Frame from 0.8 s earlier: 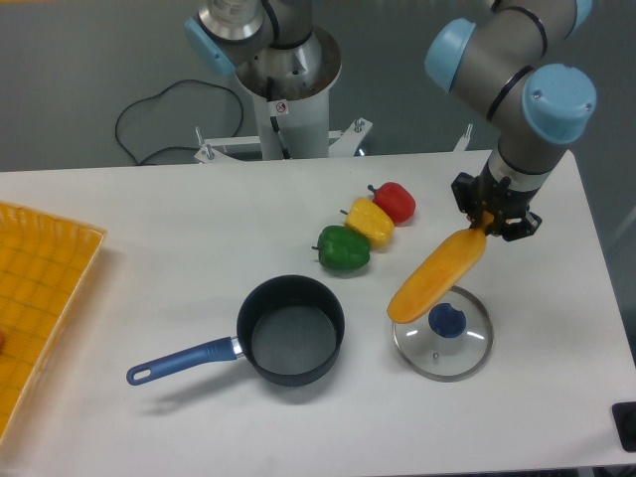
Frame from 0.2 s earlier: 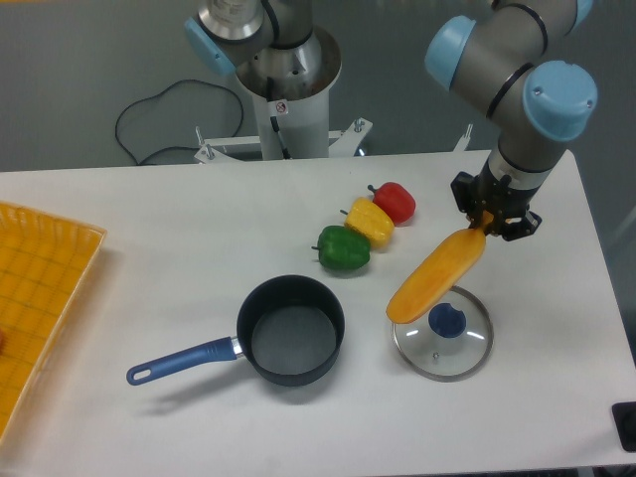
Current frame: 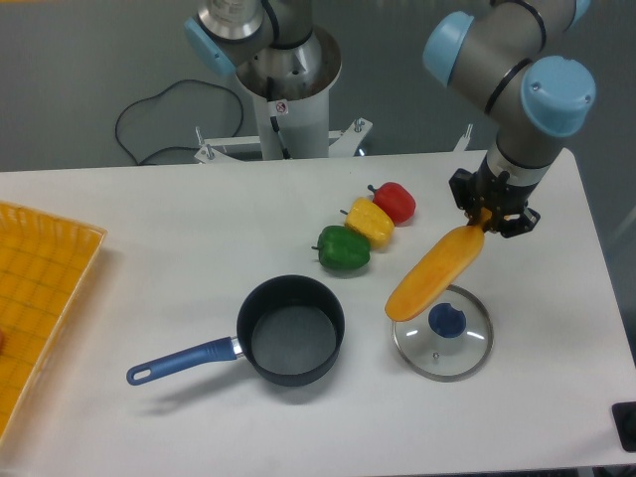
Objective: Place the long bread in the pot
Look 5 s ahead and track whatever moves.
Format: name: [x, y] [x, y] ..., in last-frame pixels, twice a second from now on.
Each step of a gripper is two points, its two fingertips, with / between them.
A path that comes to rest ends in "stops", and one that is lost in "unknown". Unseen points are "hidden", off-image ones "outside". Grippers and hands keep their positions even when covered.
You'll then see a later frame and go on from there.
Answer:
long orange bread: [437, 269] [410, 258] [368, 264] [346, 275] [331, 284] [324, 291] [322, 301] [326, 295] [329, 290] stops
gripper: [479, 232]/[470, 227] [455, 219]/[446, 213] [409, 224]/[400, 219] [384, 237]/[375, 231] [370, 245]/[360, 239] [360, 254]/[349, 247] [359, 266]/[344, 258] [361, 274]/[333, 258] [368, 276]/[329, 254] [375, 274]/[326, 249] [387, 265]/[336, 240]

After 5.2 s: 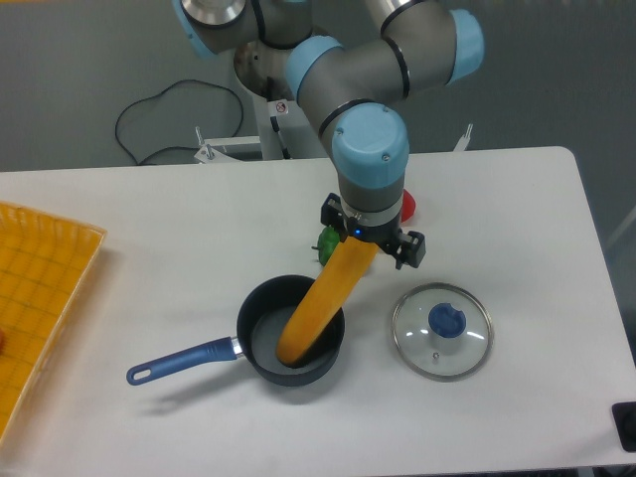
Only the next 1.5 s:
gripper: [399, 262]/[346, 239] [422, 262]/[370, 235] [466, 257]/[417, 224] [488, 254]/[446, 214]

